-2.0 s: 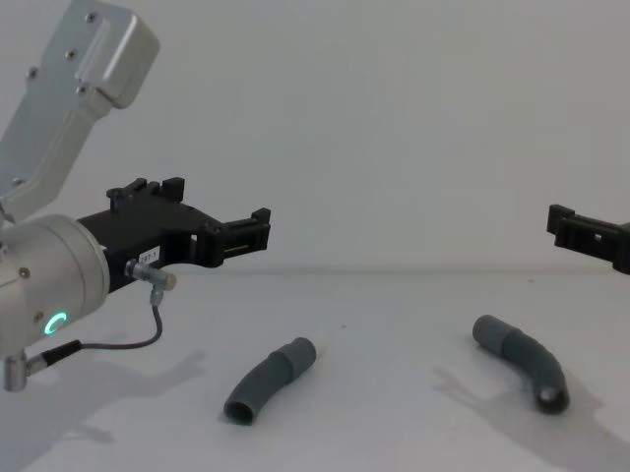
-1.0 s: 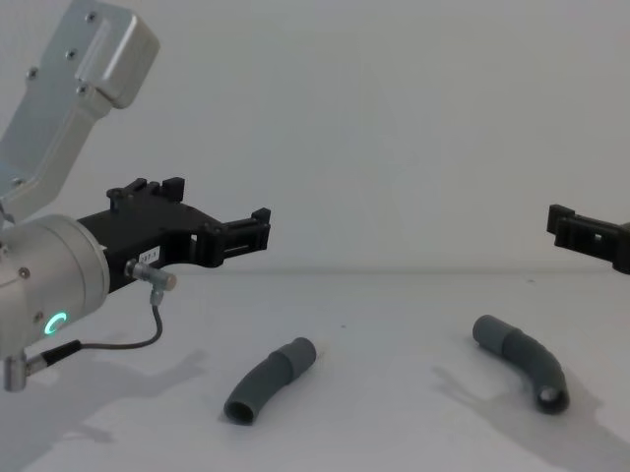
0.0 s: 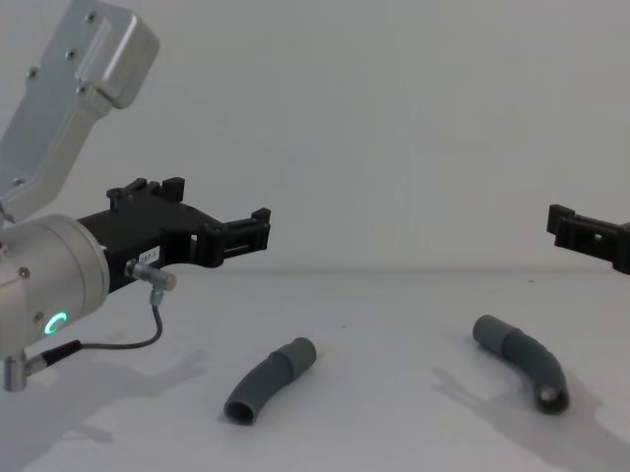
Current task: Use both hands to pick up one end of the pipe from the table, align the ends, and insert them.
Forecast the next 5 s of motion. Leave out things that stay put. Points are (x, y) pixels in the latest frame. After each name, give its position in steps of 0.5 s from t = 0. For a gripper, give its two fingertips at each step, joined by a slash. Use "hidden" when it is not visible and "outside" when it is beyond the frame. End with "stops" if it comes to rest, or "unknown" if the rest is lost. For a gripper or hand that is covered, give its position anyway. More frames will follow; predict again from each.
robot's left gripper: (180, 186)/(262, 219) (197, 198)/(275, 232) (223, 236)/(294, 269) (224, 278)/(288, 313) (229, 300)/(287, 337) (240, 312)/(296, 348) (249, 325)/(304, 362) (256, 332)/(310, 369) (258, 340)/(313, 376) (267, 356)/(310, 384) (277, 366)/(298, 380)

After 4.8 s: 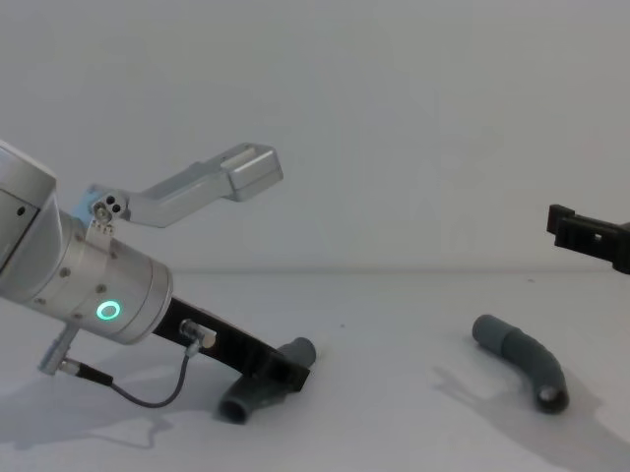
robot's right gripper: (561, 232)/outside (561, 232)/outside (554, 232)/outside (531, 252)/(607, 238) (519, 283)/(587, 260) (517, 315)/(577, 283) (503, 332)/(561, 302) (487, 346)/(544, 317) (482, 358)/(538, 329) (481, 372)/(536, 343) (483, 375)/(539, 348)

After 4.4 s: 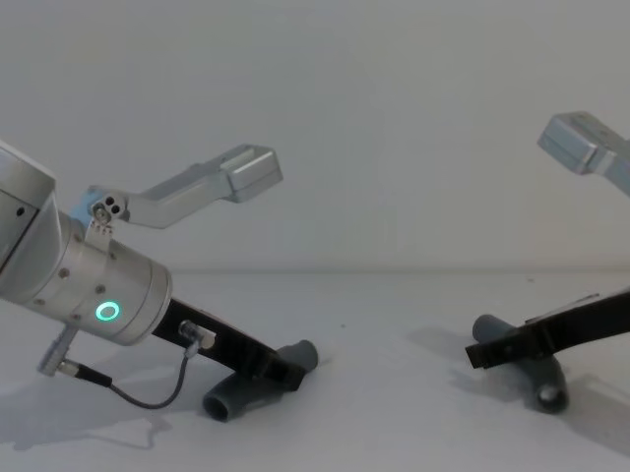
gray hose with white connector: (267, 376) (267, 376) (267, 376) (267, 376) (267, 376) (267, 376) (272, 363) (292, 299) (298, 261) (303, 244) (308, 254)
gray hose with socket end: (526, 359) (526, 359) (526, 359) (526, 359) (525, 359) (529, 362) (530, 347) (543, 289) (570, 274) (583, 263) (573, 261)
robot's left gripper: (277, 368)/(298, 381) (277, 368)/(298, 381) (277, 368)/(298, 381) (277, 368)/(298, 382) (277, 368)/(298, 382) (277, 368)/(298, 381) (285, 356)/(304, 371) (311, 287)/(327, 306) (321, 237)/(333, 259) (328, 232)/(336, 256) (335, 245)/(342, 271)
robot's right gripper: (480, 369)/(536, 341) (483, 375)/(538, 347) (486, 376)/(544, 351) (490, 380)/(549, 358) (501, 378)/(539, 364) (514, 375)/(530, 369) (513, 362)/(529, 355) (521, 305)/(536, 295) (565, 281)/(575, 266) (579, 284)/(584, 266) (565, 283)/(567, 263)

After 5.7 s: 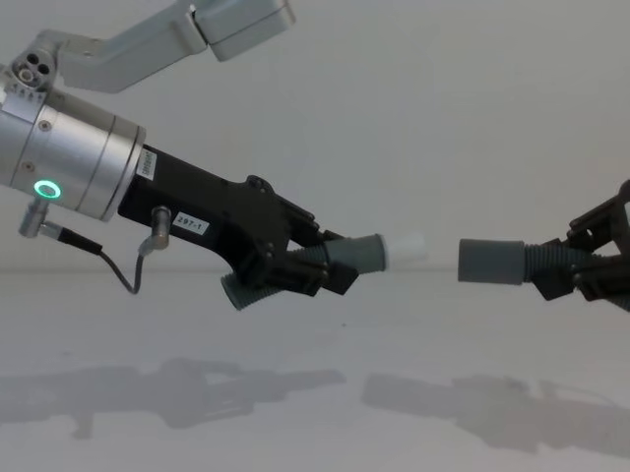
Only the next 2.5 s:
gray hose with white connector: (321, 264) (327, 264) (331, 262) (338, 264) (346, 266) (347, 263)
gray hose with socket end: (555, 268) (548, 267) (541, 265) (537, 261) (535, 256) (531, 253)
robot's left gripper: (348, 253)/(354, 279) (353, 252)/(360, 279) (357, 251)/(364, 277) (363, 253)/(370, 279) (373, 255)/(381, 282) (377, 251)/(384, 278)
robot's right gripper: (545, 293)/(546, 273) (536, 291)/(537, 272) (529, 289)/(529, 269) (524, 283)/(524, 263) (521, 277)/(521, 257) (512, 273)/(512, 253)

